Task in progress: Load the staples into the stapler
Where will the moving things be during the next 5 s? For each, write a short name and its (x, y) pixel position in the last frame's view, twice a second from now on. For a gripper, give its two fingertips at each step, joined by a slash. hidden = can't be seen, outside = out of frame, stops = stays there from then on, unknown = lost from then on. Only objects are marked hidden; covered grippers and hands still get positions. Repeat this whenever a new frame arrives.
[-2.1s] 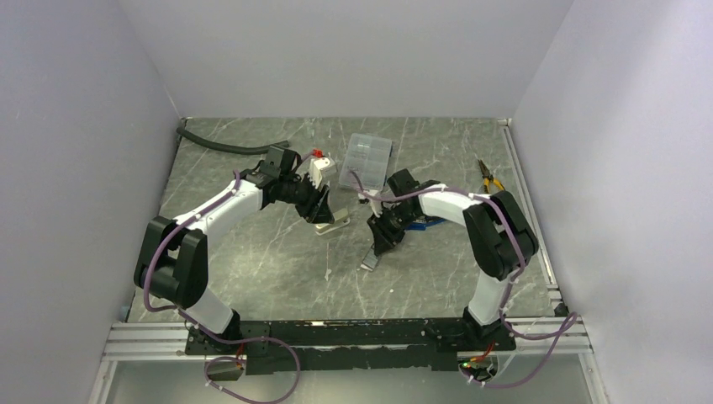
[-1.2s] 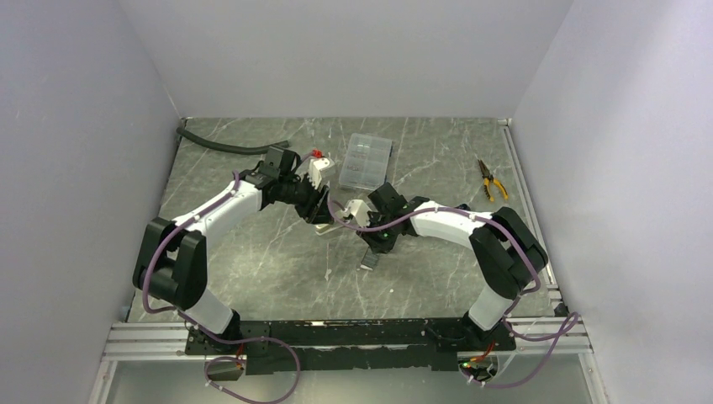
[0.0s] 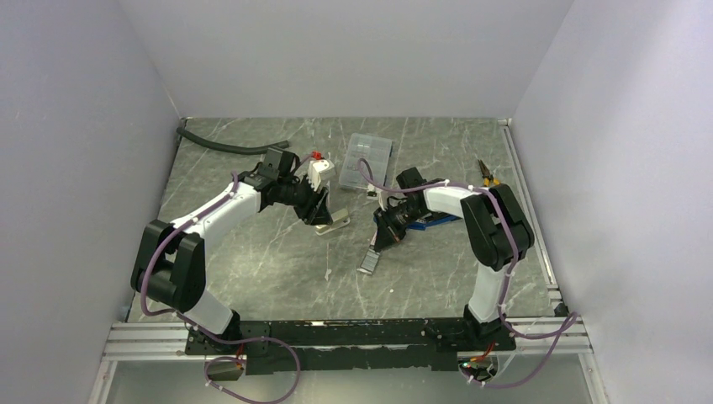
robot's left gripper: (327, 213)/(333, 222) (327, 213)/(333, 222) (327, 214)/(332, 222) (326, 213)/(332, 222) (325, 212)/(331, 221) (325, 212)/(331, 221) (325, 212)/(331, 221) (327, 206)/(333, 215) (330, 200)/(336, 207) (323, 193)/(330, 199) (323, 192)/(330, 198)
robot's right gripper: (375, 249)/(375, 249) (374, 253)/(375, 250) (371, 256)/(373, 251) (370, 255)/(371, 252) (373, 250)/(374, 248) (375, 248)/(376, 246) (375, 247)/(376, 245) (379, 229)/(379, 226) (398, 213)/(399, 209) stops

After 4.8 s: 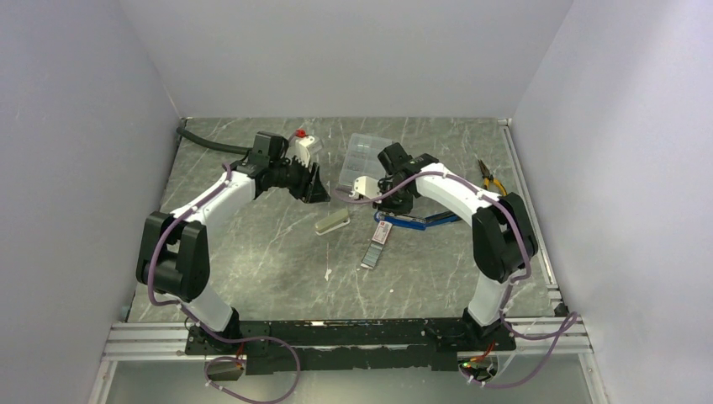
robot's right gripper: (397, 213)/(397, 210) (397, 213)/(397, 210) (398, 214)/(398, 211) (399, 214)/(399, 211) (399, 215)/(399, 212) (399, 215)/(399, 212) (399, 215)/(399, 212) (398, 215)/(398, 210) (397, 216)/(398, 208) (397, 216)/(400, 203) (399, 213)/(405, 197)

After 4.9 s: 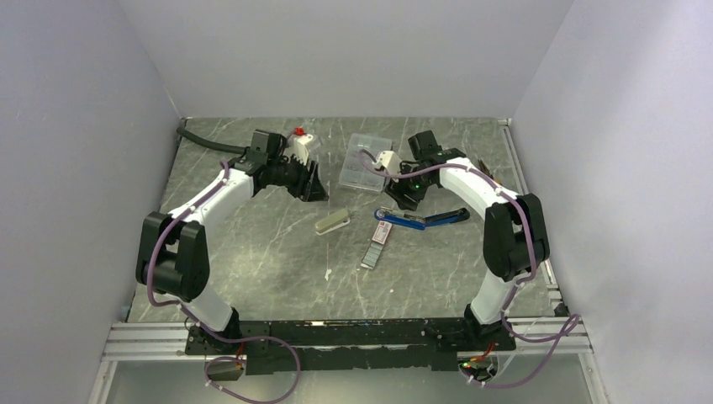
blue and black stapler: (420, 221) (421, 220) (423, 220) (434, 227) (444, 246) (426, 251) (427, 250) (427, 250) (426, 250) (425, 250) (419, 248)
robot's left gripper: (321, 192)/(329, 197) (320, 189)/(327, 195) (320, 188)/(327, 194) (319, 188)/(327, 194) (320, 187)/(327, 192) (321, 184)/(328, 191) (358, 208)/(362, 220) (384, 242)/(386, 255) (390, 249)/(391, 260) stops
robot's right gripper: (400, 208)/(406, 193) (398, 219)/(403, 204) (400, 217)/(401, 213) (415, 222)/(416, 218) (424, 247)/(425, 243) (409, 260)/(407, 238) (439, 228)/(453, 204) (471, 231)/(498, 219) (466, 242)/(481, 235) (465, 237)/(474, 233) (450, 230)/(456, 225)

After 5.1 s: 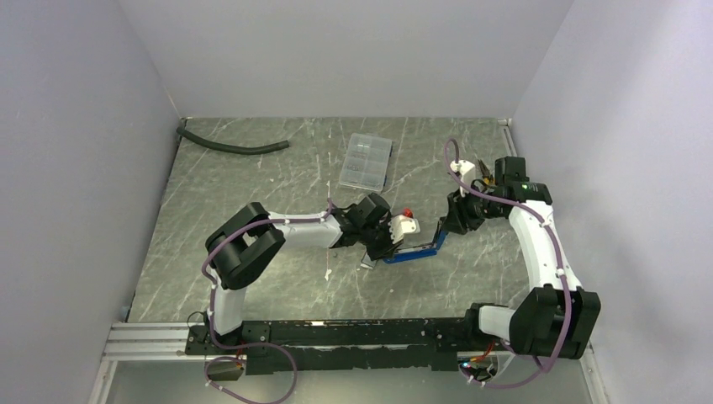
blue and black stapler: (417, 248) (412, 249) (412, 249) (412, 250) (412, 251) (411, 251) (411, 245) (410, 237) (408, 231) (408, 228) (408, 224)
robot's left gripper: (392, 254)/(393, 257) (394, 251)/(394, 255) (393, 250)/(394, 257) (383, 244)/(385, 264) (350, 219)/(354, 234) (351, 205)/(356, 219) (359, 206)/(366, 214) (378, 209)/(386, 210) (387, 219)/(396, 216) (388, 225)/(397, 220) (393, 230)/(401, 224)
robot's right gripper: (442, 227)/(449, 221) (427, 237)/(431, 231) (425, 246)/(435, 224) (424, 245)/(432, 221) (417, 259)/(417, 234) (414, 256)/(413, 245) (413, 248)/(414, 241) (412, 239)/(413, 232) (411, 234)/(413, 227) (411, 234)/(413, 227) (411, 222)/(413, 215)

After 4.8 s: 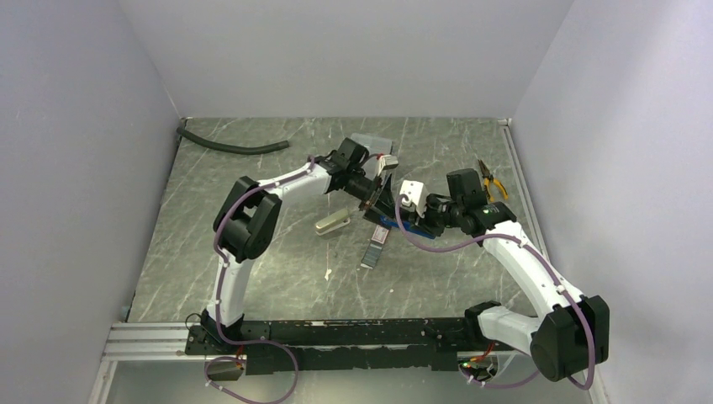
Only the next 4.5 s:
blue and black stapler: (408, 224) (408, 223) (409, 225) (408, 227) (401, 213) (393, 207) (390, 212) stops
robot's left gripper: (391, 228)/(400, 222) (397, 229)/(401, 226) (396, 236)/(400, 232) (371, 217)/(382, 216) (341, 192)/(354, 200) (327, 190)/(341, 195) (324, 187)/(338, 192) (316, 185)/(332, 195) (312, 195)/(326, 210) (316, 215)/(327, 235)
robot's right gripper: (411, 225)/(413, 218) (411, 223)/(413, 216) (411, 228)/(413, 221) (410, 229)/(411, 222) (402, 215)/(402, 208) (393, 209)/(392, 202) (391, 217)/(391, 210) (390, 221)/(390, 198) (389, 210)/(395, 185) (398, 224)/(408, 199)

